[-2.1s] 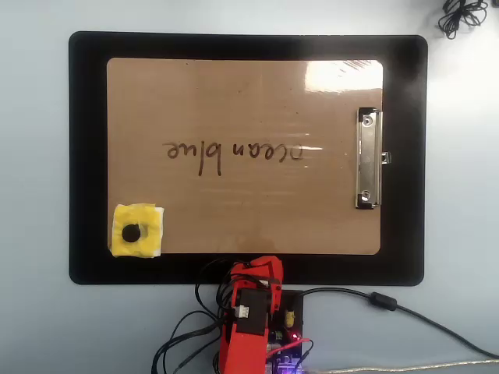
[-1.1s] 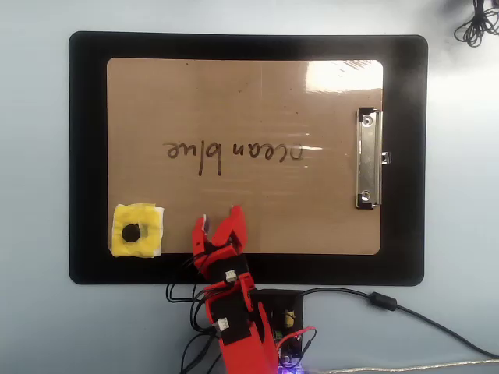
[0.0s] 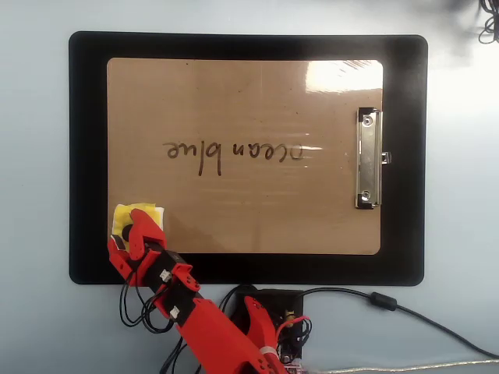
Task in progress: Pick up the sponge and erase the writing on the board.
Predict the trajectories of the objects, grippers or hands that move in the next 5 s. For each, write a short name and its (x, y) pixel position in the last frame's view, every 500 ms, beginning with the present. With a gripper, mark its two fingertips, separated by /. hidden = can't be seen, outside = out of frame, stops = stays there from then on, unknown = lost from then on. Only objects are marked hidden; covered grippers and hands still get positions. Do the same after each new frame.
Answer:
yellow sponge with black knob: (137, 231) (137, 231) (137, 231) (137, 231) (193, 191) (275, 168) (290, 183) (287, 172) (280, 150) (284, 155) (288, 149)
red robot gripper: (113, 237)/(133, 210) (116, 237)/(134, 213) (119, 237)/(134, 215) (122, 238)/(134, 217) (176, 190)/(194, 178) (260, 159)/(281, 157) (280, 169)/(300, 170) (284, 154)/(300, 157) (279, 130)/(294, 134) (283, 135)/(298, 139) (287, 129)/(301, 133)

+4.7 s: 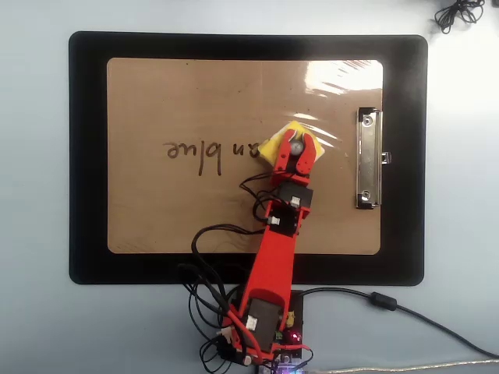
yellow sponge with black knob: (292, 150) (285, 148) (274, 159) (256, 182) (245, 184) (232, 161) (220, 142) (200, 134) (203, 161) (208, 171) (210, 189)
red robot gripper: (291, 130)/(306, 134) (284, 129)/(299, 132) (272, 140)/(287, 143) (252, 164)/(267, 166) (240, 166)/(255, 167) (226, 142)/(241, 142) (212, 123)/(227, 122) (190, 116)/(205, 114) (193, 146)/(208, 143) (199, 155)/(214, 153) (201, 172)/(216, 170)

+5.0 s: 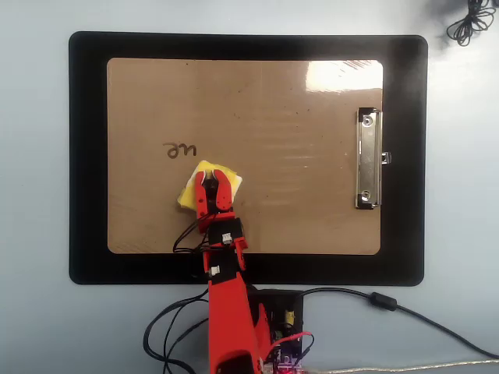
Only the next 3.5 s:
yellow sponge with black knob: (210, 189) (197, 187) (177, 161) (163, 156) (145, 186) (126, 222) (127, 225) (128, 228)
red robot gripper: (201, 172)/(216, 170) (187, 169)/(202, 166) (165, 144)/(180, 141) (149, 139)/(164, 135) (129, 170)/(144, 164) (108, 207)/(122, 199) (146, 194)/(174, 191) (169, 186)/(205, 185)

